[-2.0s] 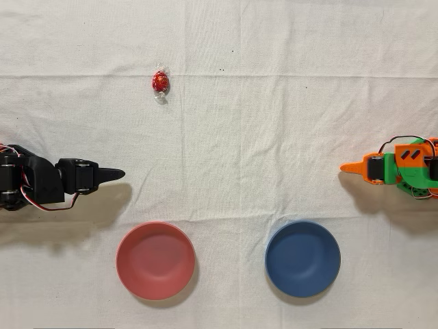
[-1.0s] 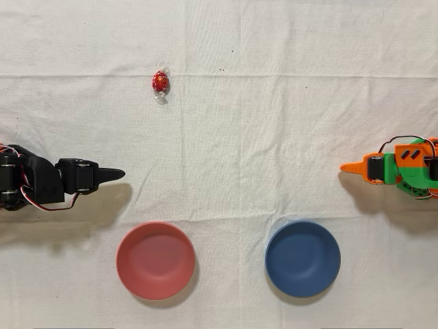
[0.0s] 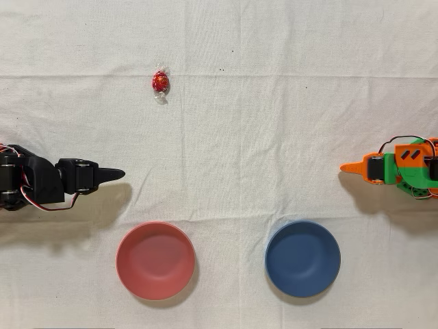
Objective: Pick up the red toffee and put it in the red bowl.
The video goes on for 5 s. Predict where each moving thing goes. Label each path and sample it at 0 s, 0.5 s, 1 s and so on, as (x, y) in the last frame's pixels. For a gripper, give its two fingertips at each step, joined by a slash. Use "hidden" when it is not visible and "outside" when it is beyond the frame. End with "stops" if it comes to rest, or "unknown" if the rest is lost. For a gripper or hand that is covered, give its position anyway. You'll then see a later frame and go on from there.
gripper: (123, 173)/(123, 173) (123, 173)/(123, 173) (124, 173)/(124, 173) (127, 170)/(127, 170) (125, 152)/(125, 152) (130, 120)/(130, 120) (128, 78)/(128, 78) (140, 62)/(140, 62) (155, 62)/(165, 53) (161, 74)/(177, 58) (155, 100)/(173, 86)

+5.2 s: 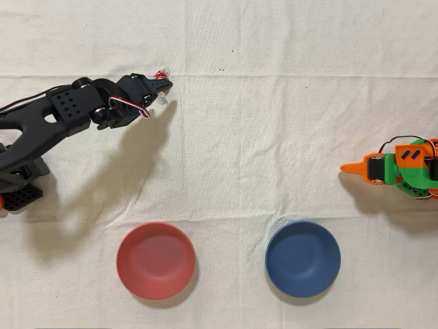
red wrapped toffee: (160, 82) (160, 83) (161, 83) (161, 83) (162, 84) (158, 85) (160, 116) (161, 148) (163, 179) (155, 222) (150, 258)
gripper: (154, 100)/(172, 86) (154, 96)/(172, 81) (153, 89)/(171, 74) (156, 88)/(174, 73) (159, 86)/(168, 78) (157, 87)/(164, 81) (150, 95)/(158, 88) (160, 127)/(168, 122) (164, 176)/(173, 173) (160, 226)/(169, 225) (149, 257)/(158, 257)

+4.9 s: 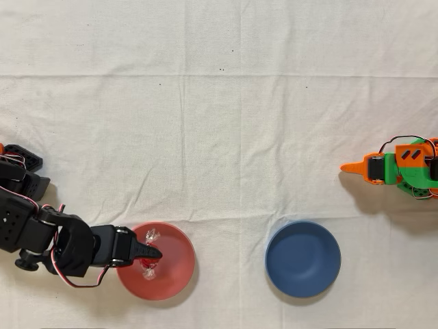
red wrapped toffee: (149, 257) (151, 260) (154, 263) (161, 259) (172, 249) stops
gripper: (152, 254)/(161, 255) (150, 260)/(159, 260) (155, 262)/(164, 263) (155, 266)/(175, 267) (153, 266)/(185, 262) (156, 262)/(171, 264) (147, 216)/(147, 216) (137, 184)/(137, 184) (140, 179)/(140, 179) (135, 169)/(135, 169) (126, 172)/(126, 172)

